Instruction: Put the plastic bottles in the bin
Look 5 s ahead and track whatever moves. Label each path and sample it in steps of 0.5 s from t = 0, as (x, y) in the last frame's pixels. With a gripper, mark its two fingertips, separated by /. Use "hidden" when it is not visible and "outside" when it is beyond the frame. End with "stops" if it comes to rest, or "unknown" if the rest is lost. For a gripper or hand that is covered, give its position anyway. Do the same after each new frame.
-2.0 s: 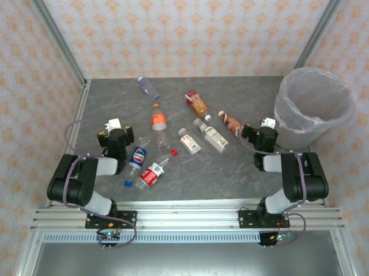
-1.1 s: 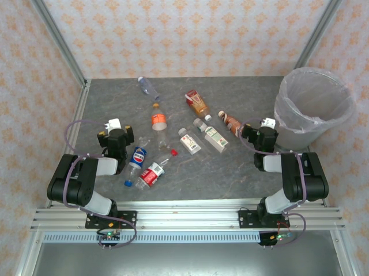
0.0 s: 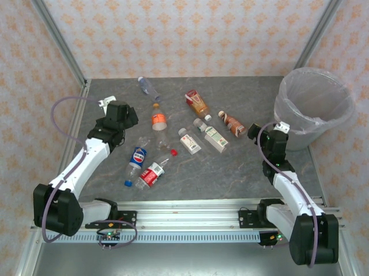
Pepsi bottle with blue cap: (137, 160) (137, 160) (137, 160) (139, 160) (141, 159) (143, 150) (164, 133) (191, 129) (202, 127) (205, 125) (215, 120)
robot's left gripper: (107, 120)/(128, 113) (124, 149)/(145, 146) (126, 158)/(147, 157) (129, 163)/(146, 162) (133, 160)/(145, 160) (132, 150)/(142, 149) (166, 132)/(175, 134) (200, 127)/(205, 131) (205, 127)/(209, 130) (204, 124)/(211, 130) (186, 116)/(201, 124)
robot's right gripper: (256, 126)/(275, 135) (252, 130)/(269, 141) (252, 127)/(269, 139) (249, 125)/(265, 137) (245, 121)/(260, 133) (242, 116)/(254, 127) (218, 111)/(227, 120) (204, 107)/(212, 113) (203, 104)/(206, 106) (206, 104)/(210, 106) (219, 98)/(227, 101)

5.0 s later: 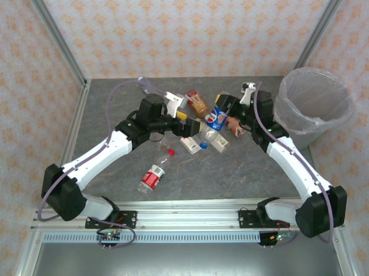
Pepsi bottle with blue cap: (215, 120) (244, 101) (280, 74) hidden hidden hidden hidden (292, 118) (296, 122) hidden hidden
bin with plastic liner: (312, 108) (311, 108) (311, 108) (309, 110) (308, 112) (306, 113) (305, 114) stops
robot's left gripper: (187, 116)/(201, 124) (145, 117)/(166, 115) (138, 122)/(159, 118) (140, 123)/(161, 120) (147, 124)/(167, 121) (145, 125)/(165, 122) (142, 125)/(163, 122) (138, 128)/(158, 124) (131, 138)/(152, 135) (129, 154)/(151, 153) (135, 174)/(157, 174)
robot's right gripper: (218, 98)/(226, 101) (248, 74)/(259, 77) (282, 46)/(296, 50) (316, 58)/(331, 63) (311, 80)/(324, 86) (298, 93)/(309, 98) (291, 99)/(303, 103) (288, 102)/(305, 108) (296, 90)/(318, 101) (285, 78)/(304, 92) (265, 75)/(280, 88)

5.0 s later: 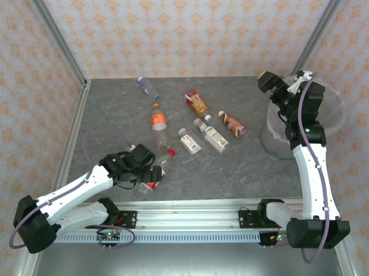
clear bottle with red label and red cap: (156, 173) (158, 173) (160, 172) (169, 166) (189, 151) (202, 145) (208, 142) (214, 140) (217, 138) (219, 134) (230, 126)
robot's left gripper: (135, 174)/(157, 174) (140, 182)/(160, 186) (146, 185)/(159, 189) (156, 180)/(167, 186) (178, 161)/(188, 166) (195, 152)/(205, 157) (206, 146)/(216, 151) (206, 146)/(216, 152) (199, 144)/(216, 153) (188, 136)/(207, 144) (155, 126)/(177, 122)
robot's right gripper: (264, 75)/(279, 88) (237, 81)/(253, 90) (227, 86)/(244, 94) (229, 94)/(247, 102) (227, 103)/(244, 111) (222, 105)/(235, 113) (223, 111)/(229, 115) (224, 112)/(229, 114) (227, 111)/(231, 113) (231, 109)/(236, 111) (237, 104)/(242, 106)

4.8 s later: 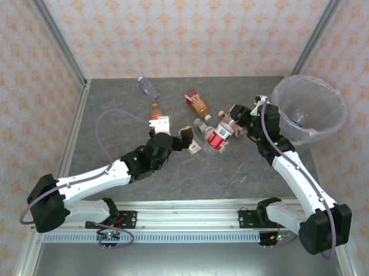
clear bottle with red label and red cap: (221, 133) (243, 115) (265, 96) hidden hidden hidden hidden (307, 126) hidden hidden hidden
robot's left gripper: (167, 128)/(188, 128) (148, 130)/(170, 124) (148, 134)/(169, 128) (149, 135)/(170, 128) (149, 135)/(171, 129) (148, 134)/(169, 128) (145, 136)/(166, 129) (145, 136)/(166, 130) (142, 139)/(163, 132) (136, 141)/(156, 131) (141, 144)/(161, 137)
robot's right gripper: (234, 107)/(239, 110) (248, 93)/(253, 96) (280, 76)/(286, 80) (325, 70)/(332, 76) (328, 85)/(336, 90) (317, 95)/(325, 98) (306, 102)/(314, 104) (293, 108)/(309, 112) (293, 106)/(314, 111) (295, 102)/(320, 110) (301, 92)/(325, 105)

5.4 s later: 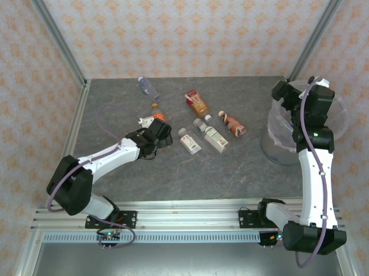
clear bottle with orange label and orange cap: (160, 126) (161, 126) (162, 126) (163, 126) (162, 125) (170, 117) (183, 113) (195, 115) (207, 118) (213, 118) (215, 119)
robot's left gripper: (145, 141)/(165, 136) (147, 141)/(167, 136) (154, 141)/(173, 138) (158, 141)/(173, 139) (158, 141)/(171, 140) (162, 135)/(176, 135) (182, 129)/(195, 133) (198, 135)/(208, 141) (201, 136)/(211, 144) stops
robot's right gripper: (282, 85)/(303, 97) (244, 85)/(264, 92) (240, 88)/(260, 94) (242, 88)/(262, 95) (241, 90)/(261, 97) (239, 92)/(257, 100) (224, 97)/(240, 105) (216, 91)/(227, 101) (219, 87)/(227, 94) (217, 91)/(221, 95) (221, 91)/(225, 94)

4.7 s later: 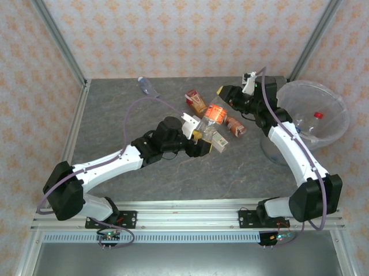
Pepsi bottle with blue cap: (297, 126) (297, 126) hidden hidden hidden (297, 126) (297, 126) (297, 126) (291, 128) stops
clear bottle with orange label and orange cap: (213, 118) (217, 119) (232, 113) (248, 105) (280, 98) (300, 98) (312, 104) (306, 109) (297, 114) hidden hidden
bin with plastic liner: (305, 121) (305, 121) (305, 121) (305, 121) (305, 121) (305, 121) (305, 121) (305, 121) (298, 122) stops
robot's left gripper: (202, 136)/(212, 143) (199, 132)/(213, 144) (171, 122)/(191, 128) (152, 126)/(174, 124) (153, 130)/(174, 127) (152, 129)/(174, 125) (153, 129)/(174, 126) (152, 130)/(174, 127) stops
robot's right gripper: (219, 92)/(222, 95) (224, 91)/(229, 94) (246, 84)/(252, 86) (267, 80)/(273, 83) (308, 77)/(315, 82) (332, 77)/(340, 83) (347, 86)/(354, 94) (330, 92)/(336, 98) (316, 96)/(322, 102) (303, 98)/(319, 113) (301, 98)/(318, 115)

